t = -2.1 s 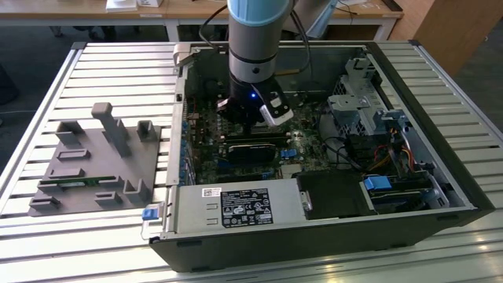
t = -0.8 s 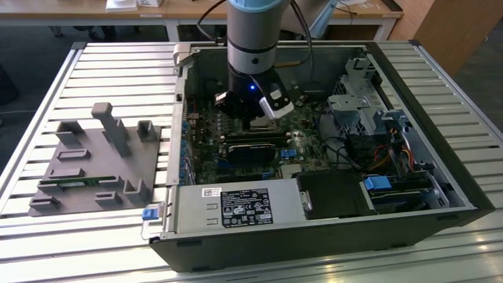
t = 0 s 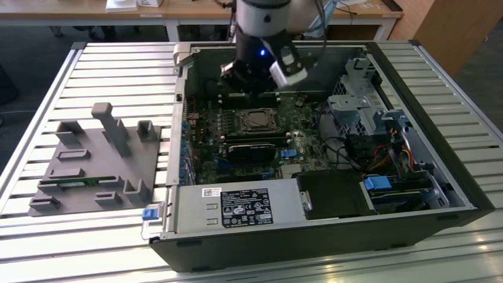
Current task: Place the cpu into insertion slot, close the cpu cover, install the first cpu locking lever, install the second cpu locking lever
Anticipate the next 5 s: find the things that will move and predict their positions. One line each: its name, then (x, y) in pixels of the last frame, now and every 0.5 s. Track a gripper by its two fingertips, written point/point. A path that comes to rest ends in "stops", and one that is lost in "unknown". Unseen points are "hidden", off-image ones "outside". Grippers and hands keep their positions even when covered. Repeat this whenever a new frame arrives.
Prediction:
gripper: (252, 110)/(252, 110) (261, 80)/(260, 80) (264, 70)/(263, 70) (264, 70)/(263, 70) (263, 72)/(263, 72) (263, 74)/(263, 74) (263, 77)/(263, 77) (263, 85)/(262, 85) (262, 90)/(262, 90) stops

